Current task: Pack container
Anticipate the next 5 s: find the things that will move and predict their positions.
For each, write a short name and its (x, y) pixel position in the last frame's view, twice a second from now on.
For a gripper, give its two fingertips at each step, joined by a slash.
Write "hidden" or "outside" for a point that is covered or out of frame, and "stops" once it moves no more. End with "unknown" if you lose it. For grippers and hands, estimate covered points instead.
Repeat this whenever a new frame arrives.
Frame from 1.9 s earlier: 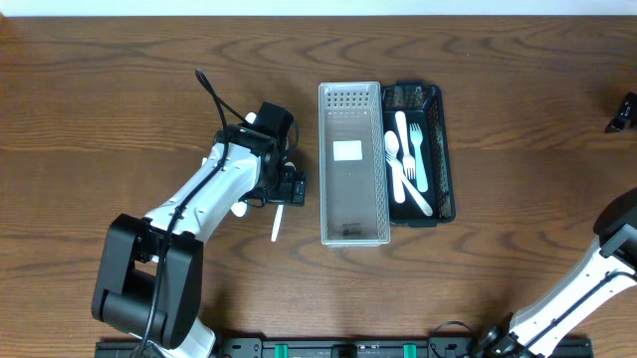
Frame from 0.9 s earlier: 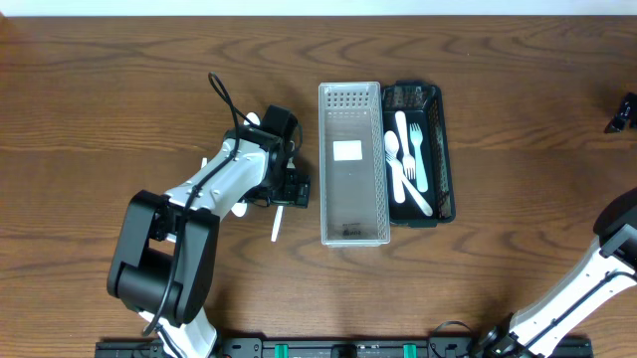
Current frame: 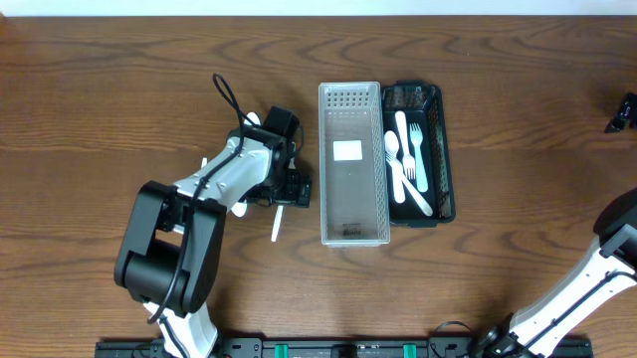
white plastic spoon: (282, 200) (282, 200) (282, 200) (282, 200) (282, 200) (282, 200) (282, 200) (287, 202) (278, 171) (307, 155) (345, 143)
robot's left gripper: (259, 199)/(302, 203) (259, 198)/(302, 202) (259, 198)/(301, 202) (258, 198)/(300, 202) (255, 198)/(296, 203) (266, 202)/(307, 209) (277, 203)/(295, 207) (284, 204)/(287, 205) (270, 178)/(273, 178) (293, 119)/(297, 119) (341, 138)/(349, 139)

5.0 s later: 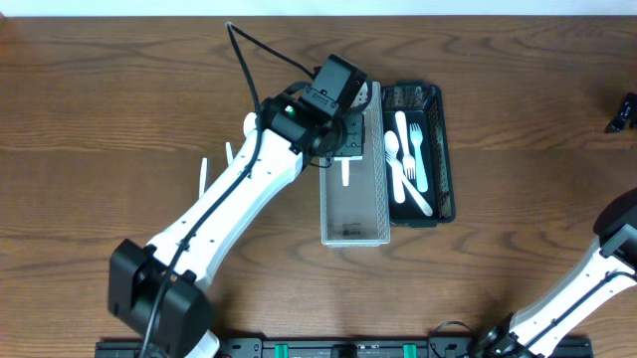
white plastic spoon: (345, 143) (350, 169) stops
robot's left gripper: (341, 138)/(349, 139) (318, 130)/(358, 132) (228, 119)/(274, 115) (225, 139)/(266, 135) (230, 143)/(271, 140) (233, 144)/(273, 141) (234, 150)/(274, 147) (234, 149)/(274, 146) (235, 147)/(274, 146) (235, 148)/(275, 146) (240, 149)/(279, 146)

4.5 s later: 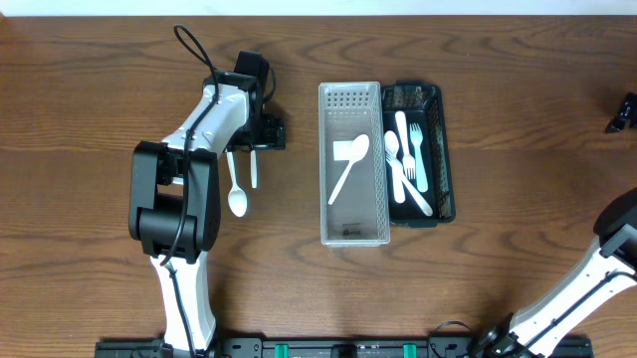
white plastic spoon: (253, 149) (253, 149) (255, 148) (257, 148) (269, 145) (323, 135) (351, 137) (361, 149) stops
robot's left gripper: (235, 148)/(275, 146) (240, 149)/(279, 146) (242, 150)/(278, 148) (258, 149)/(259, 149) (258, 136)/(259, 136) (322, 104)/(323, 104) (335, 124)/(369, 129) (256, 117)/(306, 119) (211, 162)/(259, 155) (207, 174)/(251, 159) (208, 177)/(252, 163)

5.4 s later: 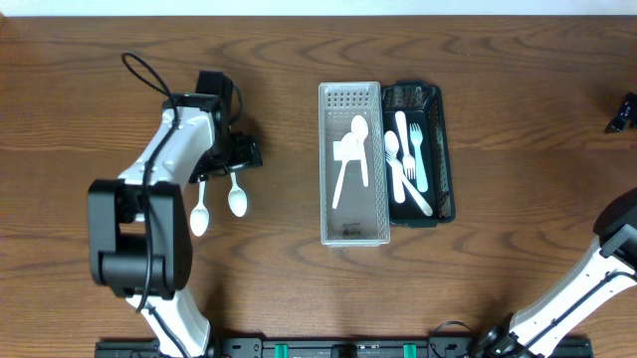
white plastic spoon: (235, 181) (235, 181) (235, 181) (235, 181) (235, 181) (235, 181) (235, 181) (235, 181) (235, 181) (246, 181) (291, 189)
robot's left gripper: (208, 177)/(251, 166) (211, 182)/(254, 174) (217, 176)/(259, 168) (217, 175)/(259, 168) (215, 175)/(257, 169) (215, 177)/(257, 170) (215, 181)/(257, 175) (225, 178)/(247, 175) (234, 182)/(238, 181) (236, 170)/(237, 170) (285, 117)/(286, 117)

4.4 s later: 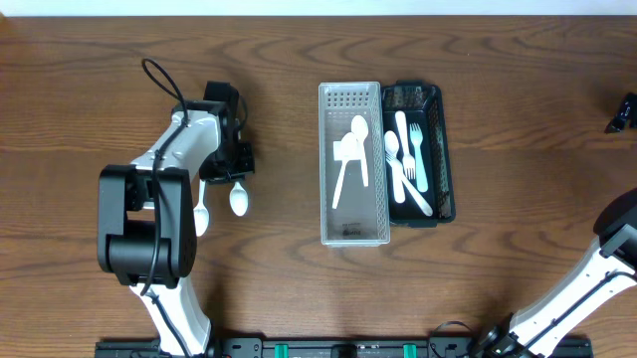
white plastic spoon: (237, 180) (282, 187) (327, 194) (363, 200) stops
white plastic spoon: (201, 198) hidden hidden hidden hidden hidden (201, 198) (201, 198) (203, 198) (226, 189) (277, 170)
robot's left gripper: (236, 179)/(237, 179) (263, 112)/(264, 112) (330, 136)/(344, 138) (257, 138)/(301, 139) (174, 181)/(221, 177) (178, 199)/(222, 193) (185, 204)/(227, 201) (186, 202)/(227, 199) (204, 198)/(209, 197) (204, 189)/(205, 189) (263, 132)/(264, 132)

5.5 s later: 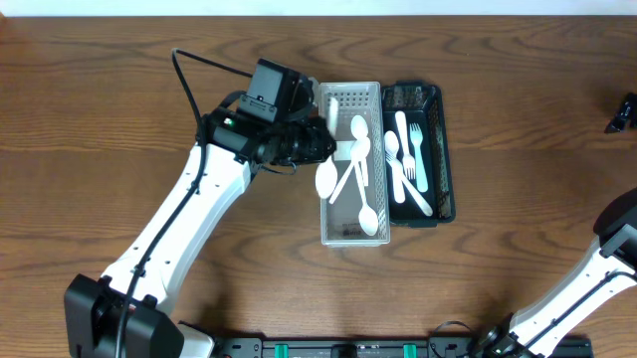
white plastic spoon: (328, 150) (349, 195) stops
robot's left gripper: (326, 147)/(335, 146) (317, 145)/(352, 142) (236, 136)/(281, 125) (173, 198)/(232, 195) (162, 257)/(224, 256) (161, 248)/(224, 251) (163, 201)/(225, 223) (178, 206)/(233, 217) (174, 202)/(226, 203) stops

